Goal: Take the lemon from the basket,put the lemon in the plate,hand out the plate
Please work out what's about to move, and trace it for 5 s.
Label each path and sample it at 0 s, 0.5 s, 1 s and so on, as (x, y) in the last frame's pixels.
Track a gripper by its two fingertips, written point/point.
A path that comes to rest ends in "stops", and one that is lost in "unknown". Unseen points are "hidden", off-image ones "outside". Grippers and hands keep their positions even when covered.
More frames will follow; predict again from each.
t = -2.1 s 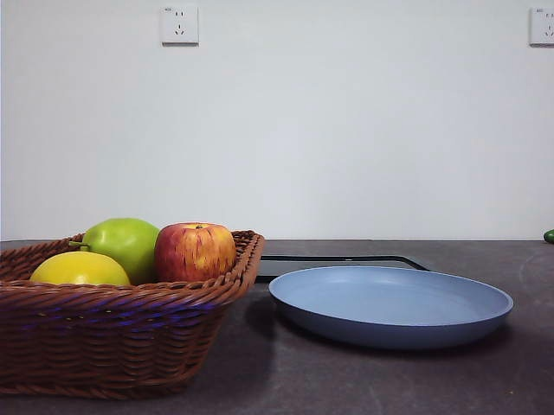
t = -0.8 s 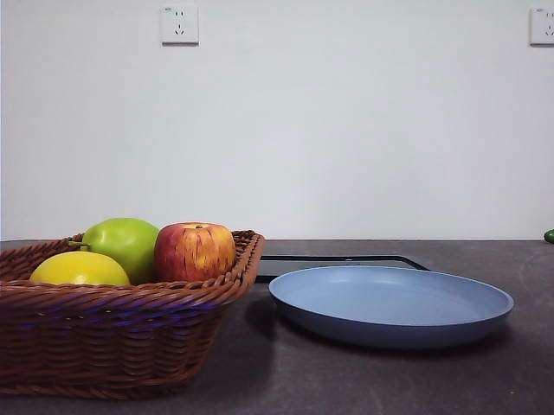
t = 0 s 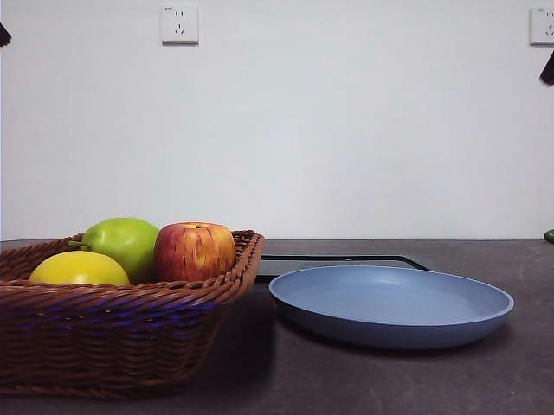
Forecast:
yellow lemon: (80, 284) (80, 284) (80, 284) (80, 284) (80, 284) (80, 284) (80, 284) (80, 284) (124, 213) (266, 97) (342, 83)
blue plate: (390, 307) (390, 307) (390, 307) (386, 302) (390, 228) (392, 165) (394, 166) (395, 167) (392, 164) (380, 167) (369, 164)
left gripper: outside outside outside outside outside (17, 155)/(86, 146) (29, 228)/(127, 224) (24, 273)/(133, 270) (80, 230)/(173, 225) (235, 131)/(310, 104) (314, 118)/(385, 90)
right gripper: (544, 83)/(552, 102) (517, 159)/(552, 180) (469, 275)/(514, 298) (477, 301)/(486, 303) (479, 223)/(488, 225) (481, 165)/(490, 167) (483, 166)/(492, 168) (485, 167)/(493, 170) (482, 165)/(490, 167) (470, 167)/(479, 169) (461, 164)/(470, 167)

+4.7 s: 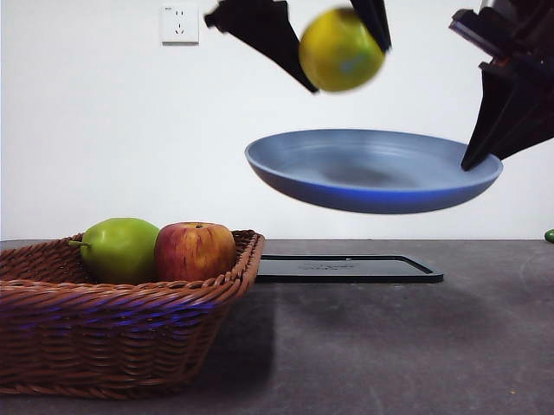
yellow lemon: (342, 50) (343, 104) (346, 132) (352, 160) (339, 177) (327, 221) (330, 244) (334, 246) stops
blue plate: (374, 170) (366, 160) (366, 162) (365, 189) (351, 196) (342, 228) (346, 252) (351, 259) stops
left gripper: (315, 92)/(387, 50) (313, 135)/(384, 115) (313, 159)/(392, 148) (326, 108)/(405, 83) outside outside outside outside outside outside outside
right gripper: (464, 169)/(473, 172) (459, 160)/(468, 163) (460, 160)/(468, 163) (459, 185)/(468, 188) (430, 193)/(437, 195) (407, 226)/(412, 229) (407, 246)/(418, 251) (413, 208)/(430, 216) (415, 163)/(436, 172) outside outside

